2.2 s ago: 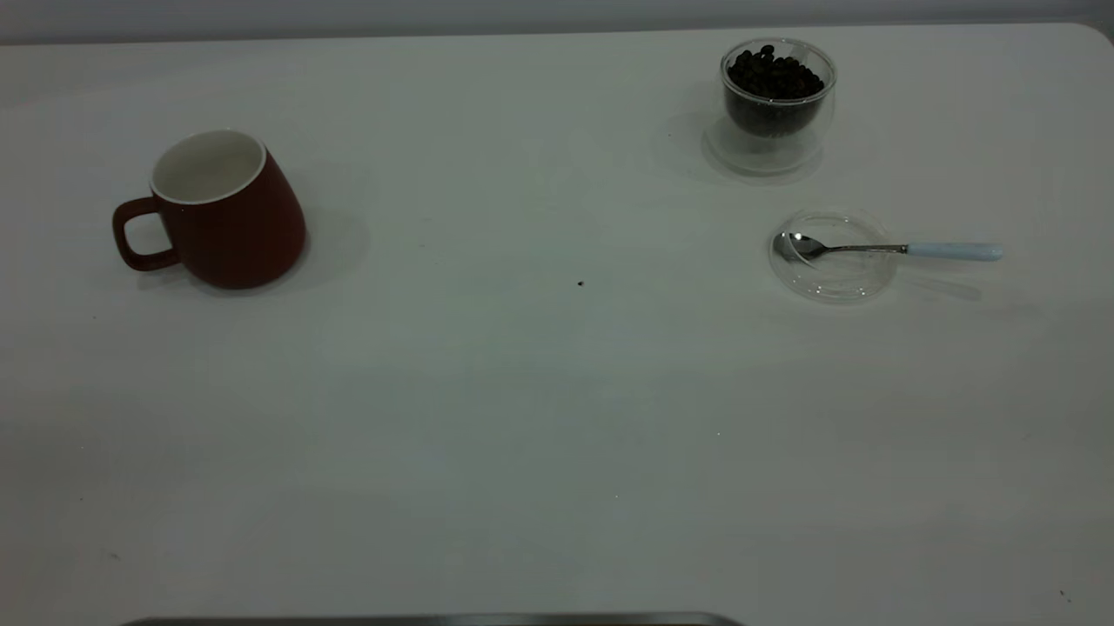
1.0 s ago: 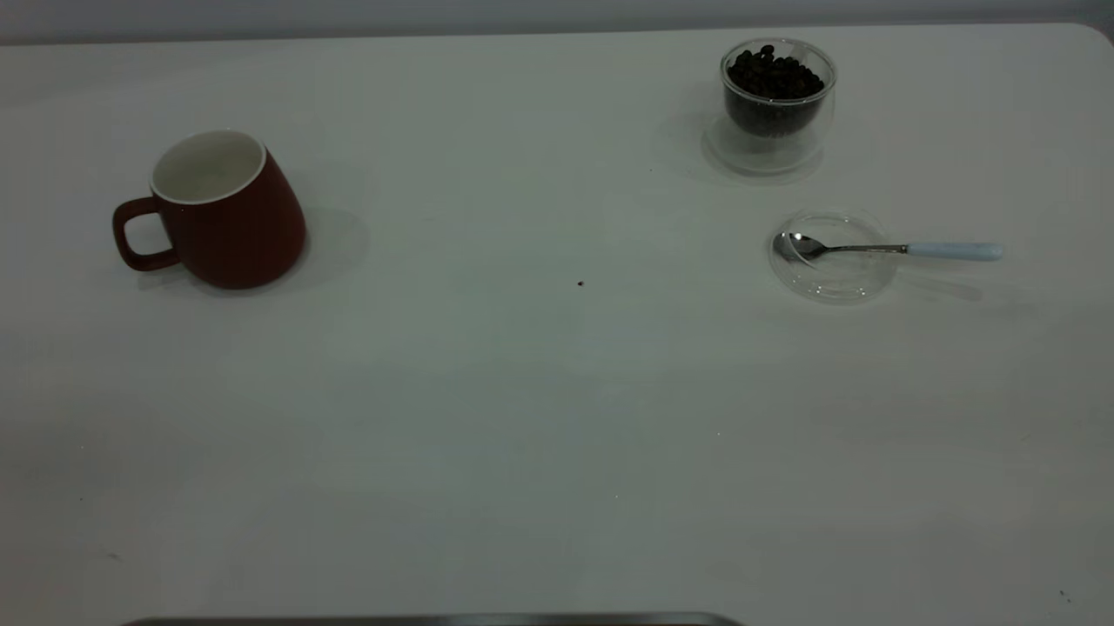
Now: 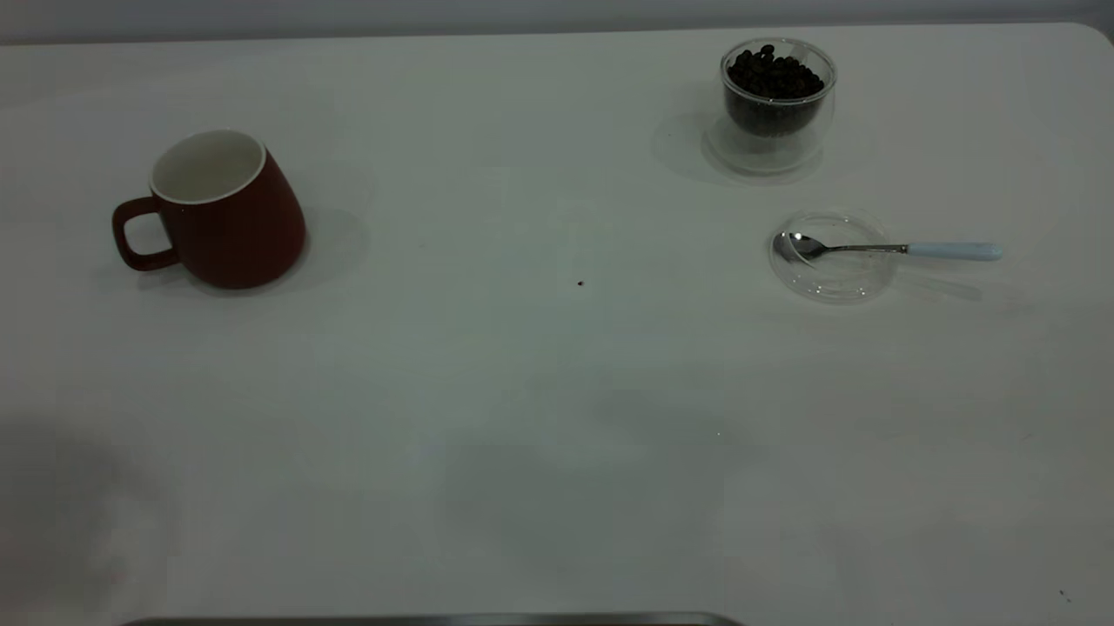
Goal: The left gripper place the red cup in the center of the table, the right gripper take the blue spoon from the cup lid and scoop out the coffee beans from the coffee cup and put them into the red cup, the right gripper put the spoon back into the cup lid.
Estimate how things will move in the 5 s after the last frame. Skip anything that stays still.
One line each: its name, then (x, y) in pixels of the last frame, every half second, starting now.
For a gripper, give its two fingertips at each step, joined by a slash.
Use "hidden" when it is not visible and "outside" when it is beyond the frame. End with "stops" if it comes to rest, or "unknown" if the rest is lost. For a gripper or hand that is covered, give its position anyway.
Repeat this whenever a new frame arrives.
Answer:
red cup: (218, 210) (218, 210) (218, 210) (218, 210) (264, 206) (323, 201) (397, 197) (489, 197) (500, 195) stops
robot's left gripper: outside outside outside/(8, 165) (88, 150)/(97, 211) (131, 165)/(139, 224) (172, 150)/(177, 209) (346, 139)/(341, 204) (440, 132)/(446, 199) outside outside outside

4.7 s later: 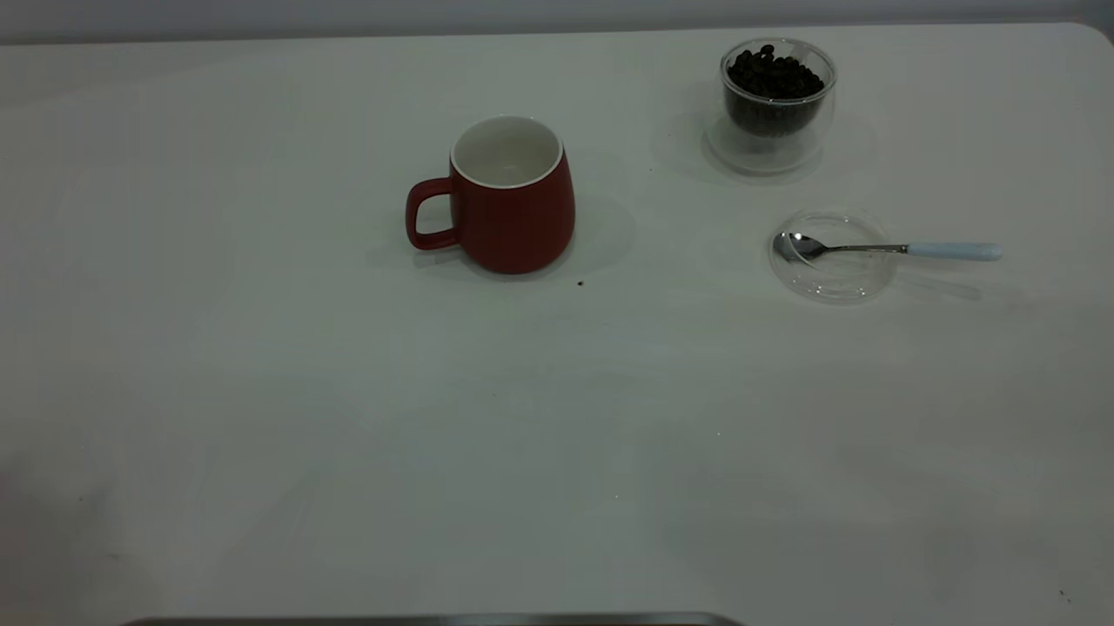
robot's right gripper: outside outside outside outside outside outside outside outside outside outside outside/(1068, 59)

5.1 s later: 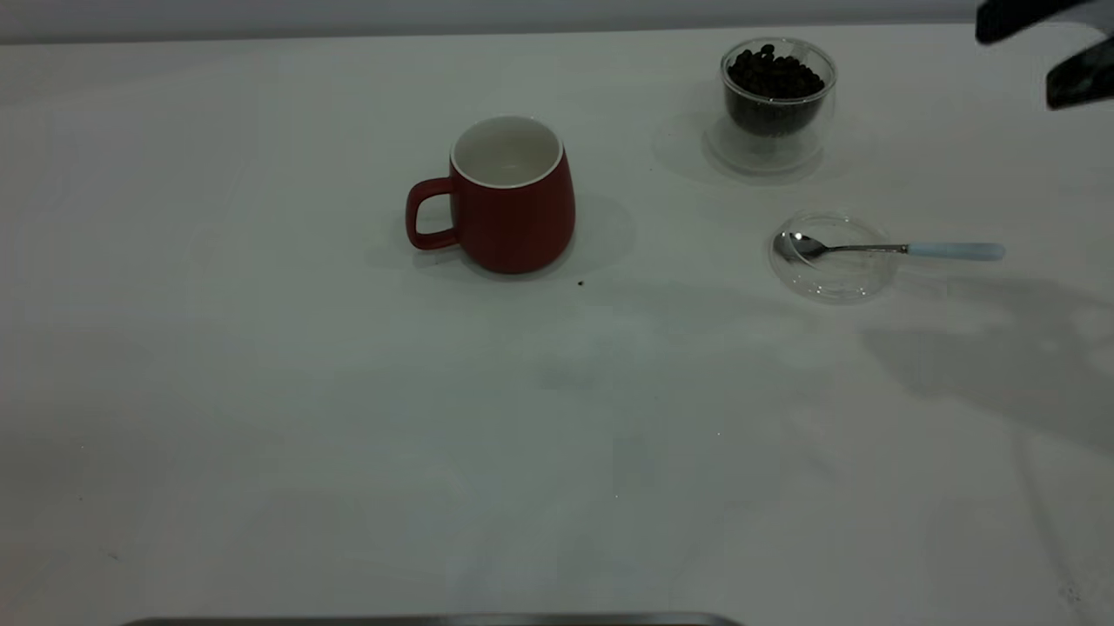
blue-handled spoon: (889, 249) (889, 249) (889, 249) (889, 249) (889, 249) (886, 246) (880, 240) (886, 170) (894, 81) (892, 30) (893, 47)
robot's right gripper: (988, 13)/(1056, 81) (1000, 120)/(1050, 194) (980, 208)/(1011, 283) (961, 232)/(984, 297) (948, 220)/(970, 277) (945, 218)/(960, 263) (946, 233)/(952, 253) (963, 223)/(966, 233) (1013, 132)/(1017, 143) (956, 20)/(961, 31) (943, 37)/(950, 46)

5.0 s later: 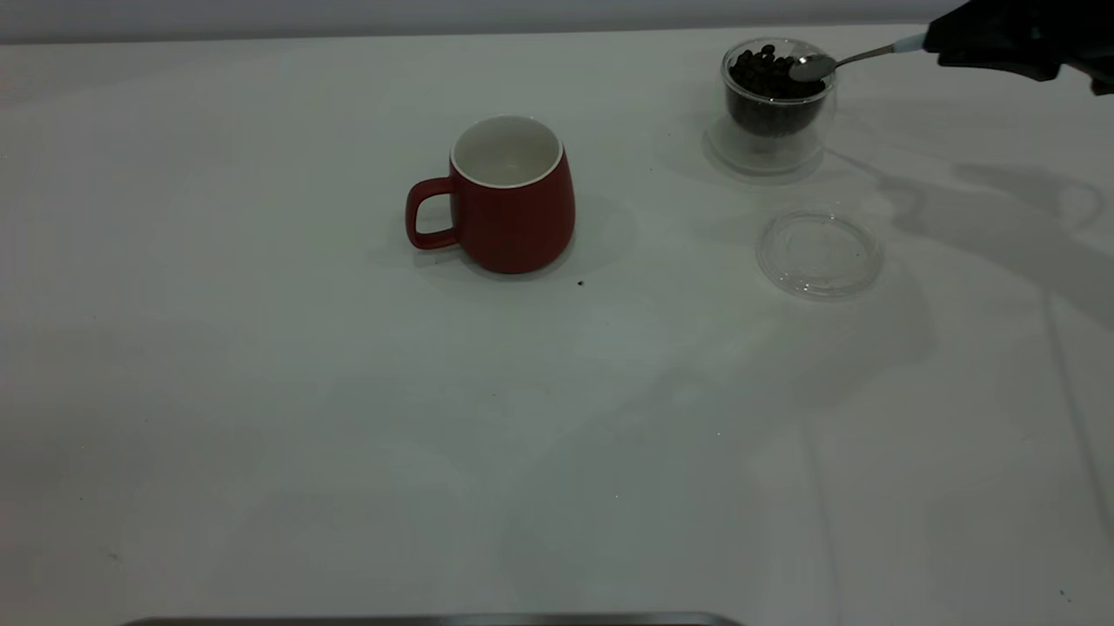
blue-handled spoon: (893, 49) (883, 58) (862, 71) (862, 75) (871, 56) (864, 25) (765, 36) (649, 71) (623, 90) (617, 103) (640, 82)
spoonful of coffee beans: (778, 78) (778, 78) (776, 80) (779, 79) (783, 56) (772, 20) (672, 35) (557, 74) (530, 98) hidden hidden
robot's right gripper: (938, 37)/(946, 46) (916, 54)/(924, 63) (902, 59)/(909, 69) (903, 73)/(908, 85) (917, 62)/(919, 76) (935, 23)/(935, 37) (828, 37)/(830, 50) (705, 69)/(708, 82) (672, 81)/(676, 92) (683, 109)/(688, 112) (682, 106)/(688, 108)

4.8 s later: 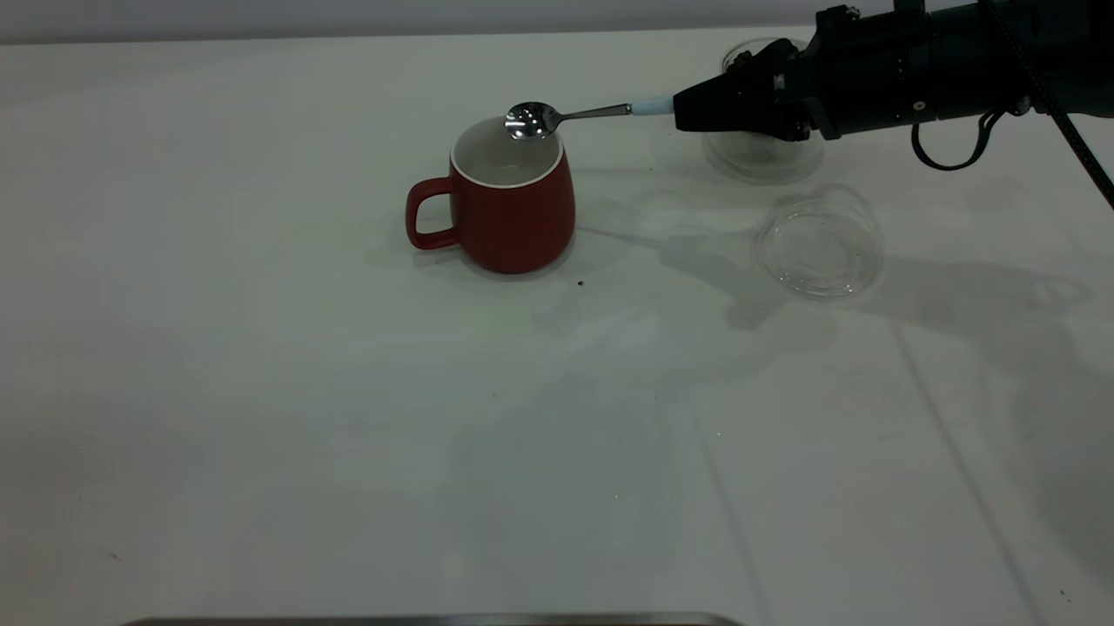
blue-handled spoon: (621, 110) (669, 42) (819, 92) (889, 168) (916, 231) (899, 228) (887, 228) (884, 246) (884, 251) stops
robot's right gripper: (683, 110)/(688, 111) (697, 22)/(702, 30) (901, 83)/(906, 97) (1004, 147)/(1009, 162) (976, 226)/(982, 239) (952, 227)/(956, 240) (946, 218)/(952, 236) (942, 212)/(960, 261) (1015, 254)/(1053, 309) outside outside

